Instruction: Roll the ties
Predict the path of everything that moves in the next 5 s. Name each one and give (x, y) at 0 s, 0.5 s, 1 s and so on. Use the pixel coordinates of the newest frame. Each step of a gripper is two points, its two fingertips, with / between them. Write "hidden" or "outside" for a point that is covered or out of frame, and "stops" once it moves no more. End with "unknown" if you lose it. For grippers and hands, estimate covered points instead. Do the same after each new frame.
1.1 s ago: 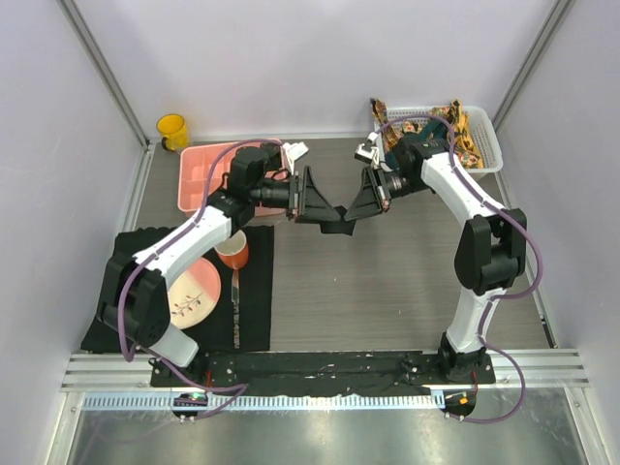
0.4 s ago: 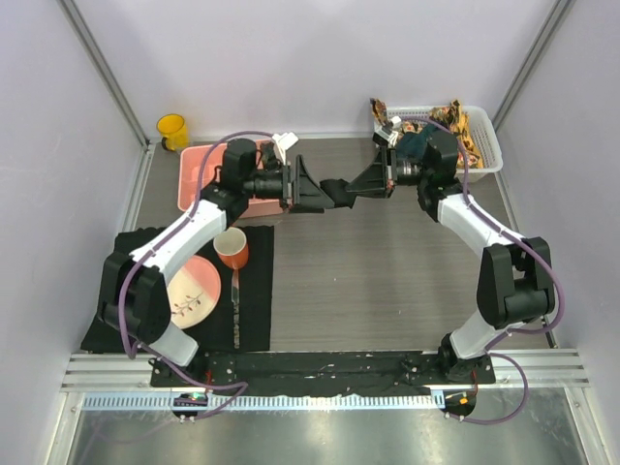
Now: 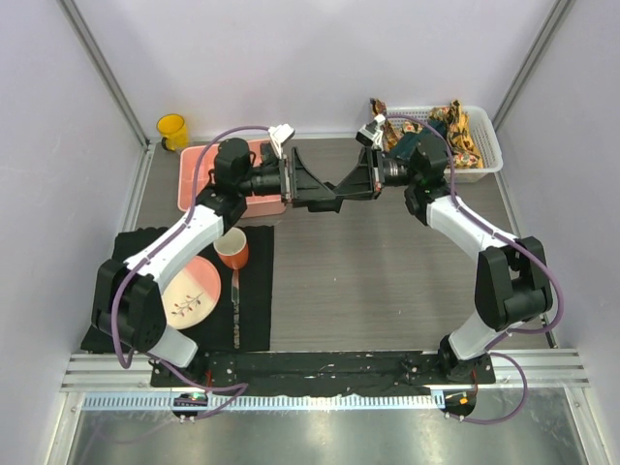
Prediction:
rolled black tie: (325, 198) (323, 194) (312, 189) (271, 181) (225, 178) (207, 185) (194, 192) (191, 198) stops
robot's left gripper: (329, 200)/(335, 194) (328, 199)/(333, 193) (326, 198)/(329, 194) (272, 175)/(281, 175) (226, 174)/(233, 186) (199, 179)/(202, 192) (190, 185)/(191, 198) (189, 190)/(190, 203) (193, 197)/(194, 209) (195, 196)/(196, 213) (196, 190)/(196, 210)
robot's right gripper: (333, 194)/(333, 194) (331, 191)/(331, 191) (332, 192)/(332, 193) (343, 172)/(348, 179) (368, 179)/(387, 178) (376, 184)/(394, 186) (376, 184)/(394, 187) (377, 184)/(395, 187) (377, 183)/(395, 188) stops

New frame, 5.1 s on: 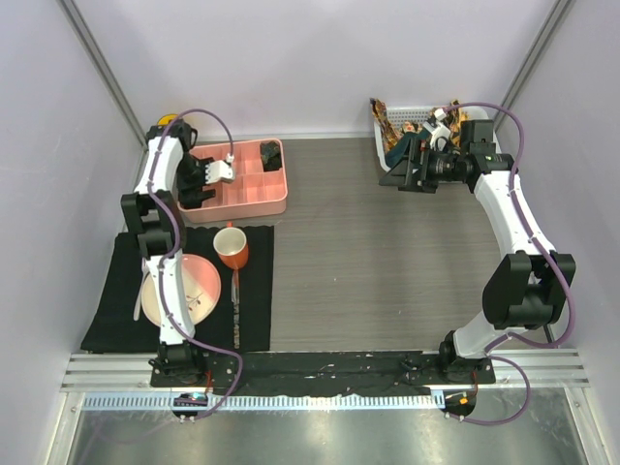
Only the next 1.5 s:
robot's left gripper: (196, 187)/(196, 208) (190, 168)/(191, 195) (164, 114)/(197, 137) (180, 213)/(216, 216)
robot's right gripper: (381, 182)/(399, 187) (383, 181)/(399, 187) (400, 180)/(425, 177) (401, 224)/(426, 222)

